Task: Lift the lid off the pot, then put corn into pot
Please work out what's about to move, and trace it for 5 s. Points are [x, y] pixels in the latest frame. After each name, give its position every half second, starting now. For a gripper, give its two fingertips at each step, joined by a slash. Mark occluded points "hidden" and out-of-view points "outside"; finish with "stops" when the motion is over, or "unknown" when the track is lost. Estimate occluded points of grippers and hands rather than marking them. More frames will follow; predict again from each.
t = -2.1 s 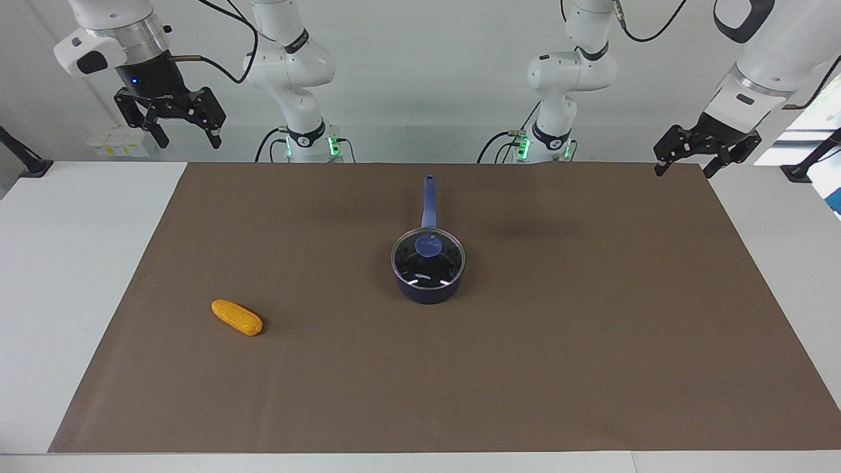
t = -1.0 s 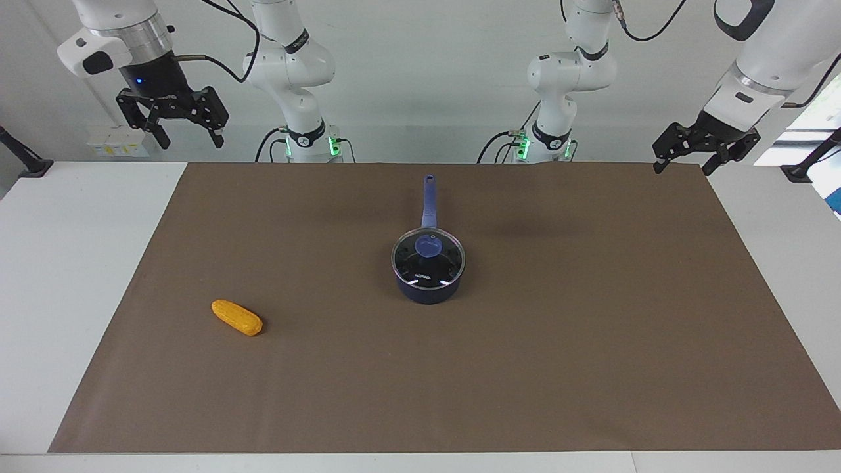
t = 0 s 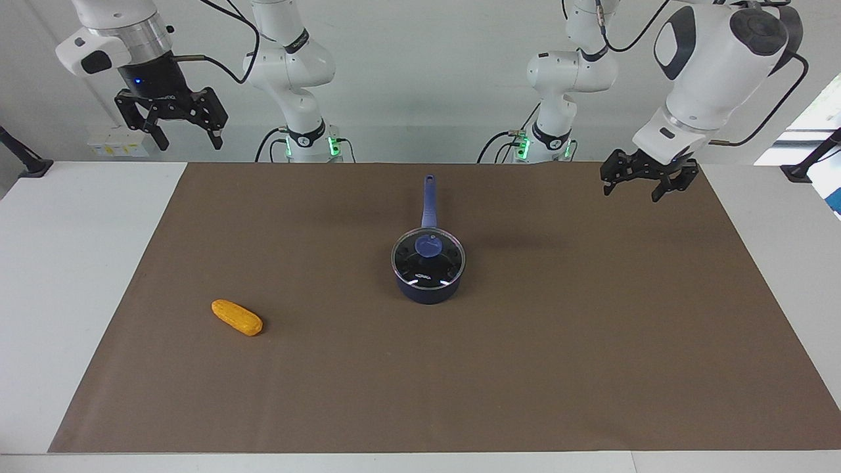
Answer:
glass lid with blue knob: [428, 258] [428, 258] [428, 258] [428, 258] [428, 258] [428, 258] [425, 258] [444, 259] [479, 263] [526, 276] [568, 283]
robot's left gripper: [609, 193]/[653, 198] [538, 214]/[580, 218] [480, 233]/[519, 234] [434, 245]/[472, 242] [405, 247]/[442, 243] [414, 257]/[443, 254] [418, 259]/[441, 256] [429, 252]/[453, 249] [473, 262]/[498, 260] [533, 280]/[559, 281] [586, 288]/[612, 291]
robot's right gripper: [167, 147]/[217, 146] [165, 147]/[215, 147] [176, 165]/[224, 164] [190, 216]/[239, 207] [212, 272]/[250, 247] [221, 319]/[247, 287] [220, 330]/[244, 300] [224, 332]/[248, 302] [228, 329]/[249, 304] [233, 326]/[244, 314] [221, 312]/[236, 301]

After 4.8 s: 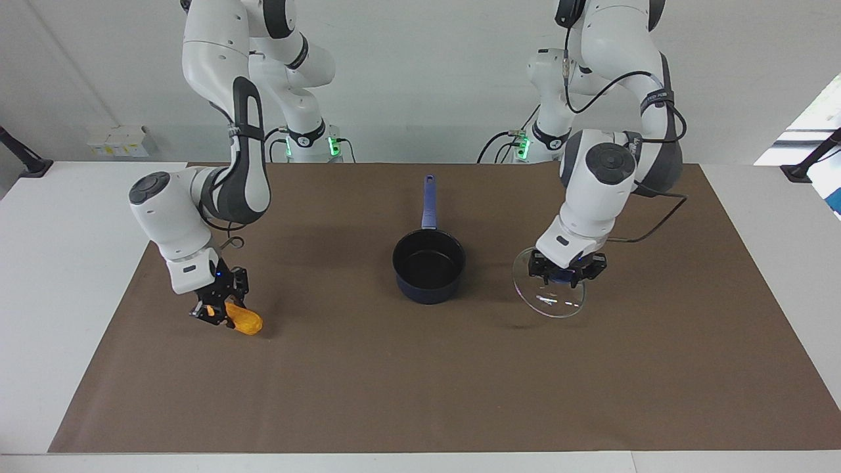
glass lid with blue knob: [549, 282] [597, 284] [607, 275] stops
yellow corn cob: [235, 315] [224, 295] [256, 245] [306, 232] [388, 244] [423, 256] [433, 261] [433, 263] [432, 265] [426, 269] [425, 268]
robot's left gripper: [568, 288]/[593, 290] [596, 280]/[621, 283] [601, 275]/[626, 278] [601, 274]/[642, 279] [605, 271]/[645, 273] [626, 246]/[669, 246] [641, 219]/[686, 220] [652, 200]/[698, 201] [648, 193]/[695, 195] stops
robot's right gripper: [226, 321]/[240, 309] [214, 287]/[232, 278] [248, 248]/[266, 241] [295, 231]/[313, 227] [380, 242]/[397, 239] [411, 257]/[426, 253] [422, 262]/[436, 258] [422, 264]/[436, 259] [417, 268]/[438, 259] [376, 267]/[415, 255] [292, 250]/[339, 244]

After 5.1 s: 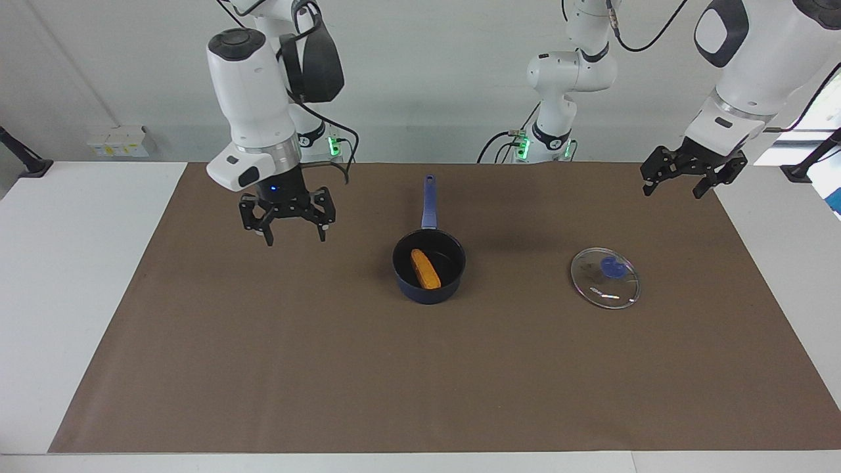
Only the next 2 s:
robot's right gripper: [276, 244]/[324, 240] [210, 200]/[258, 200] [185, 182]/[232, 183] [172, 178]/[219, 180] [173, 172]/[220, 174]

